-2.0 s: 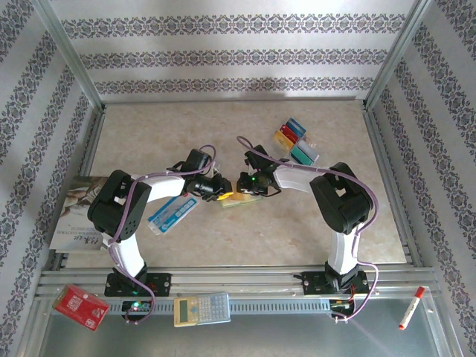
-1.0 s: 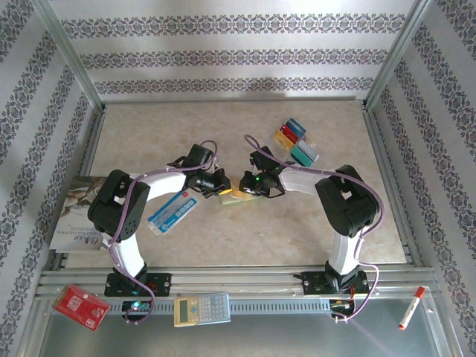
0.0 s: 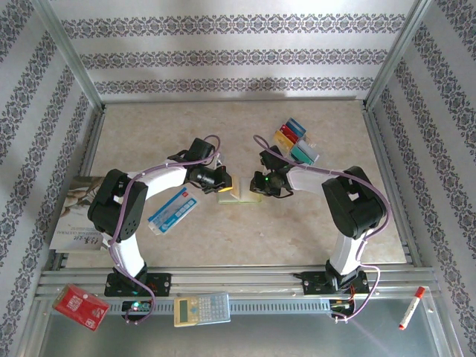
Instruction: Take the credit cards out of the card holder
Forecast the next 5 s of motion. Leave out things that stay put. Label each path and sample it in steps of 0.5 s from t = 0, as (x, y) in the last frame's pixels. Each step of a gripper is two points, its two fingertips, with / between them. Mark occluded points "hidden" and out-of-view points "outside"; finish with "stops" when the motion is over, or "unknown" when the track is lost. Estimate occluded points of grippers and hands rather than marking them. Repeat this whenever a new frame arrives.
orange credit card with black stripe: (234, 187) (239, 187) (247, 187) (251, 189) (252, 189) (251, 189) (249, 186) (243, 172) (238, 157) (239, 147) (244, 145)
robot's left gripper: (231, 188)/(232, 187) (240, 186)/(247, 182) (246, 191)/(253, 185) (247, 188)/(254, 183) (238, 184)/(243, 180) (238, 190)/(242, 188) (241, 189)/(242, 189) (232, 185)/(233, 185) (222, 164)/(222, 164) (235, 149)/(235, 149) (238, 146)/(239, 146)
robot's right gripper: (253, 189)/(257, 191) (254, 189)/(258, 190) (267, 179)/(270, 180) (264, 178)/(267, 179) (254, 188)/(258, 189) (252, 191)/(256, 192) (252, 191)/(256, 192) (254, 189)/(258, 191) (253, 160)/(262, 164) (245, 145)/(251, 151) (246, 145)/(247, 147)

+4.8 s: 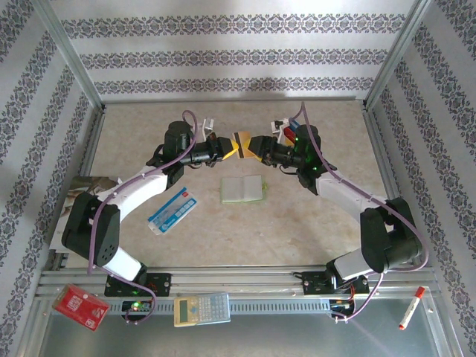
orange credit card with black stripe: (243, 145) (245, 146) (260, 144) (273, 136) (280, 135) (283, 137) (284, 138) (283, 140) hidden (283, 141) (283, 141)
robot's left gripper: (238, 147)/(238, 147) (237, 149)/(238, 147) (203, 158)/(215, 150) (182, 172)/(201, 162) (184, 175)/(203, 165) (185, 176)/(203, 165) (185, 176)/(204, 166) (185, 177)/(204, 166) (187, 182)/(205, 170) (212, 189)/(222, 182) (220, 187)/(230, 184)
robot's right gripper: (244, 145)/(247, 149) (247, 146)/(247, 146) (258, 152)/(258, 152) (275, 132)/(276, 132) (284, 135)/(284, 135) (283, 135)/(283, 135) (284, 141)/(284, 141) (284, 141)/(288, 139) (277, 133)/(286, 130) (246, 179)/(255, 179) (247, 192)/(256, 192)

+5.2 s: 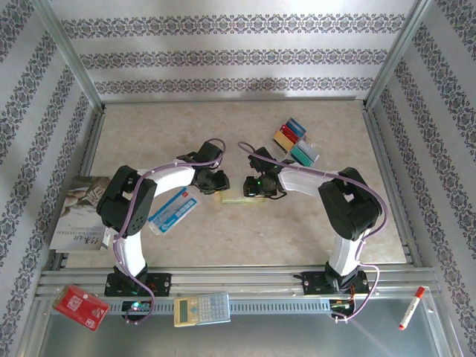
green card holder: (242, 190) (243, 190) (243, 190) (244, 190) (253, 190) (255, 190) (254, 189) (254, 188) (256, 188) (258, 187) (260, 187)
robot's left gripper: (221, 190)/(227, 189) (223, 191)/(227, 190) (233, 190)/(235, 190) (236, 193)/(238, 192) (236, 185)/(239, 184) (207, 163)/(224, 158) (186, 175)/(206, 166) (185, 178)/(205, 168) (185, 178)/(206, 168) (179, 174)/(201, 164) (145, 162)/(171, 154)
robot's right gripper: (248, 193)/(256, 193) (248, 193)/(256, 193) (248, 193)/(255, 193) (248, 192)/(255, 192) (252, 187)/(258, 188) (248, 172)/(262, 172) (235, 192)/(253, 188) (236, 193)/(252, 190) (244, 191)/(253, 189) (239, 181)/(255, 179) (289, 134)/(319, 136)

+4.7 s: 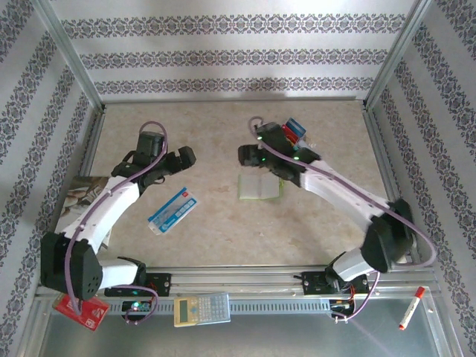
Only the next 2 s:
robot's left gripper: (167, 167)/(191, 157) (132, 170)/(160, 161) (123, 176)/(151, 171) (134, 172)/(160, 170) (137, 165)/(162, 164)
robot's right gripper: (244, 153)/(265, 152) (315, 141)/(344, 148) (329, 171)/(356, 179) (317, 165)/(343, 170) (314, 160)/(339, 163)

